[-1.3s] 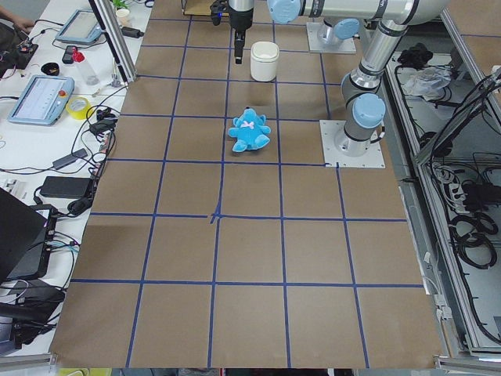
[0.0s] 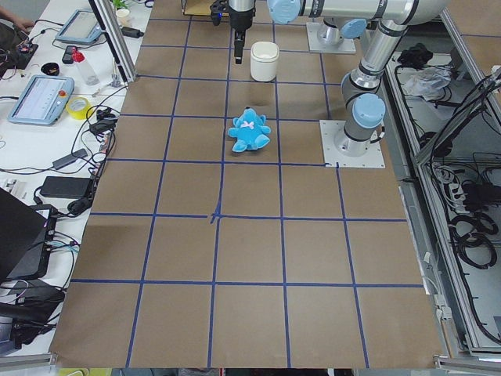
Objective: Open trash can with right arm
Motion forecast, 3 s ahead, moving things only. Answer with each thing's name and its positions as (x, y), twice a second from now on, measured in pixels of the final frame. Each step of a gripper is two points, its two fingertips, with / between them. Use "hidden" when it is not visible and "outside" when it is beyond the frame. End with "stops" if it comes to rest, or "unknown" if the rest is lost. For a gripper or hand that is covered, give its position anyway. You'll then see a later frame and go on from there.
right gripper: (243, 39)/(243, 38) (259, 45)/(259, 43) (267, 49)/(267, 47) (264, 49)/(264, 47) (256, 43)/(256, 42) (248, 40)/(248, 39) (241, 38)/(241, 36)

